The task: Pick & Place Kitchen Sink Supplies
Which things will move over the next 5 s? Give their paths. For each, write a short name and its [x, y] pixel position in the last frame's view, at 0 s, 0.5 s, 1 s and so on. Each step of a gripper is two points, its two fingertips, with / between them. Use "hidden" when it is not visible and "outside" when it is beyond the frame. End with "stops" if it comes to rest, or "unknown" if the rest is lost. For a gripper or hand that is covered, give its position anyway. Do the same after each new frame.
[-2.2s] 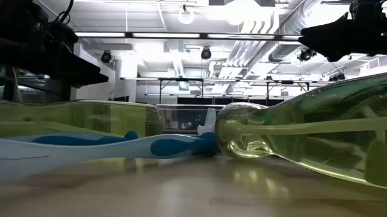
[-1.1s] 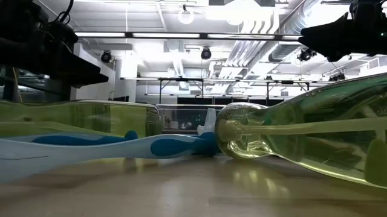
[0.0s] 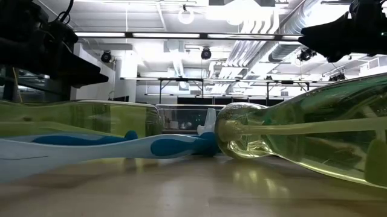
robot's right gripper: [301, 32]/[298, 40] [319, 13]/[304, 30] [307, 25]/[298, 39] [275, 26]/[276, 34] [248, 54]/[252, 55] [252, 76]/[254, 76] [249, 100]/[251, 102] [232, 96]/[236, 99] [222, 105]/[223, 107] [223, 118]/[225, 116] [222, 118]/[224, 114]

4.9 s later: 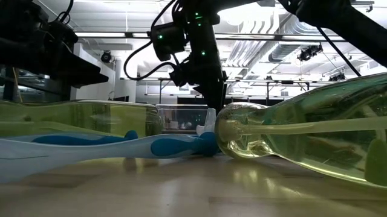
yellow soap bottle with white cap: [246, 131] [246, 131] [245, 131] [245, 131] [245, 131] [244, 131] [243, 131] [242, 131] [238, 129] [236, 122] [226, 102]
robot's right gripper: [222, 118]/[224, 114] [222, 102]/[224, 104] [224, 101]/[223, 101] [238, 114]/[240, 113] [224, 121]/[226, 119] [225, 134]/[228, 131] [226, 142]/[227, 139] [230, 141]/[229, 140] [225, 134]/[224, 134] [213, 127]/[211, 124] [198, 74]/[195, 77]

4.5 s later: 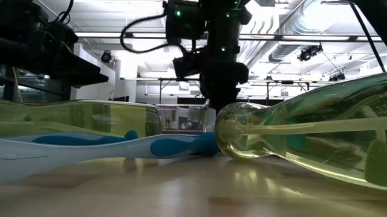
yellow soap bottle with white cap: [236, 122] [226, 102] [216, 82] [250, 66] [268, 77] [287, 87] [305, 97] [304, 106] [304, 107] stops
robot's right gripper: [213, 127]/[211, 124] [198, 74]/[195, 77] [185, 52]/[190, 51] [228, 41]/[240, 39] [269, 54]/[284, 53] [285, 69]/[301, 67] [291, 84]/[308, 83] [293, 88]/[309, 86] [295, 89]/[311, 87] [292, 91]/[310, 89] [289, 93]/[308, 89]

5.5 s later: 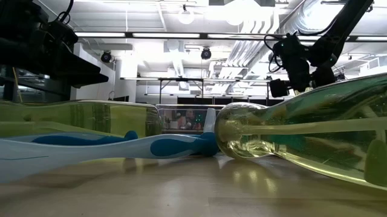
robot's right gripper: [290, 92]/[312, 87] [289, 91]/[312, 85] [288, 90]/[309, 82] [291, 87]/[312, 76] [286, 82]/[306, 69] [266, 72]/[285, 58] [261, 70]/[278, 52] [239, 52]/[259, 38] [223, 67]/[234, 67] [322, 107]/[316, 102] [358, 131]/[338, 130]

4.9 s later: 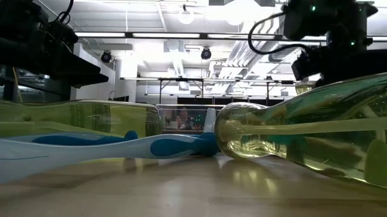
blue sponge: hidden hidden hidden hidden [323, 133] [261, 83] [219, 85] [216, 93] [213, 101] [211, 106] [202, 129]
robot's right gripper: [356, 128]/[337, 128] [354, 143]/[332, 143] [354, 150]/[338, 150] [346, 150]/[342, 150] [305, 125]/[305, 125] [244, 79]/[244, 79] [209, 76]/[209, 76] [197, 85]/[197, 85] [202, 97]/[202, 97] [202, 99]/[202, 98] [200, 102]/[202, 95]

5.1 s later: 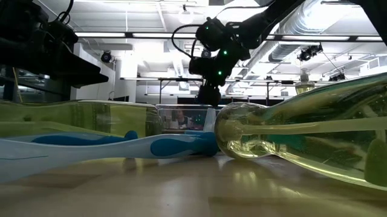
blue sponge: hidden hidden hidden hidden hidden hidden hidden [336, 131] [291, 94] [252, 83] [222, 85]
robot's right gripper: [201, 99]/[203, 92] [222, 99]/[222, 96] [284, 115]/[280, 115] [357, 126]/[349, 128] [363, 143]/[356, 146] [362, 151]/[357, 152] [355, 151]/[354, 151] [332, 127]/[331, 127] [273, 82]/[273, 82] [239, 66]/[239, 66] [213, 75]/[213, 75]

